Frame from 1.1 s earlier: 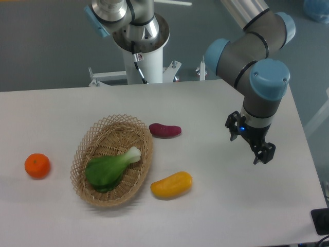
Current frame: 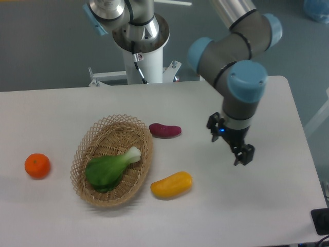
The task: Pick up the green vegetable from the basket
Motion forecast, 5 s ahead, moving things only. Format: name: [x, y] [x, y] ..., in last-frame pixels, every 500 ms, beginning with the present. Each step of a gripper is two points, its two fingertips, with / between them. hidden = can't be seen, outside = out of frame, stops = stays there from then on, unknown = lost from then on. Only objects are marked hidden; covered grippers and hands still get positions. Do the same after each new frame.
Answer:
green bok choy: [109, 170] [109, 170] [109, 170] [109, 170] [109, 170] [109, 170] [109, 170] [109, 170] [114, 171] [132, 174] [163, 177]
gripper: [238, 162]/[217, 140] [205, 165]/[183, 145] [161, 171]/[143, 149] [138, 167]/[122, 146] [131, 170]/[115, 149] [130, 170]/[114, 150] [128, 170]/[112, 151] [125, 167]/[116, 156] [129, 170]/[120, 160] [150, 166]/[139, 157] [179, 176]/[166, 167]

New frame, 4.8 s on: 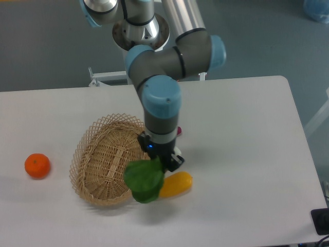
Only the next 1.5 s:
green bok choy: [149, 176] [181, 179] [208, 179] [228, 178]
gripper: [168, 170]/[156, 161] [196, 179]/[184, 169] [233, 172]/[220, 162] [246, 175]/[233, 165]

